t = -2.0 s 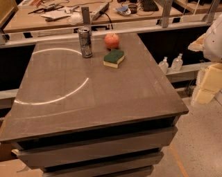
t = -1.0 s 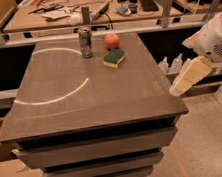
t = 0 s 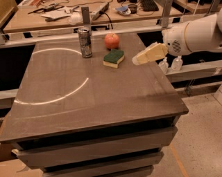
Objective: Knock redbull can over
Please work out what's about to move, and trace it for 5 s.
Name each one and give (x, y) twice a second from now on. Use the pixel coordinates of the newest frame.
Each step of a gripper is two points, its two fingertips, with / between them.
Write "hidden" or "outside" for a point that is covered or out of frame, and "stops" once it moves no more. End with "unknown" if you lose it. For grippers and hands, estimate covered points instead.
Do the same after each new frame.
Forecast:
silver and blue Red Bull can: (85, 43) (85, 43) (85, 43) (85, 43) (85, 43) (85, 43) (85, 43) (85, 43) (85, 43) (83, 40) (87, 38)
robot gripper with yellow fingers: (134, 61)/(163, 33) (131, 60)/(160, 32) (121, 58)/(150, 31) (108, 57)/(137, 32) (96, 56)/(124, 32) (84, 55)/(112, 32) (77, 54)/(104, 32) (71, 53)/(96, 34) (68, 48)/(89, 33) (71, 41)/(85, 30) (77, 40)/(86, 28)

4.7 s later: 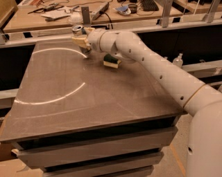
silver and blue Red Bull can: (82, 39) (89, 37) (92, 36) (90, 34) (83, 28) (81, 44) (82, 59) (85, 70) (88, 74) (90, 77) (92, 80)
robot gripper with yellow fingers: (73, 39)/(83, 29) (80, 40)/(87, 27) (82, 41)/(88, 26) (82, 41)/(84, 24) (79, 37)/(73, 17) (81, 55)/(69, 38) (85, 71)/(70, 58) (89, 83)/(73, 73) (96, 85)/(73, 72) (105, 87)/(70, 68) (113, 89)/(67, 64)

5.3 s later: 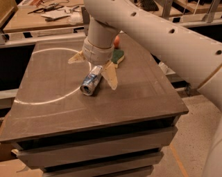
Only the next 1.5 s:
robot gripper with yellow fingers: (114, 88)/(69, 62) (125, 82)/(86, 47) (133, 82)/(104, 39) (140, 85)/(123, 34)

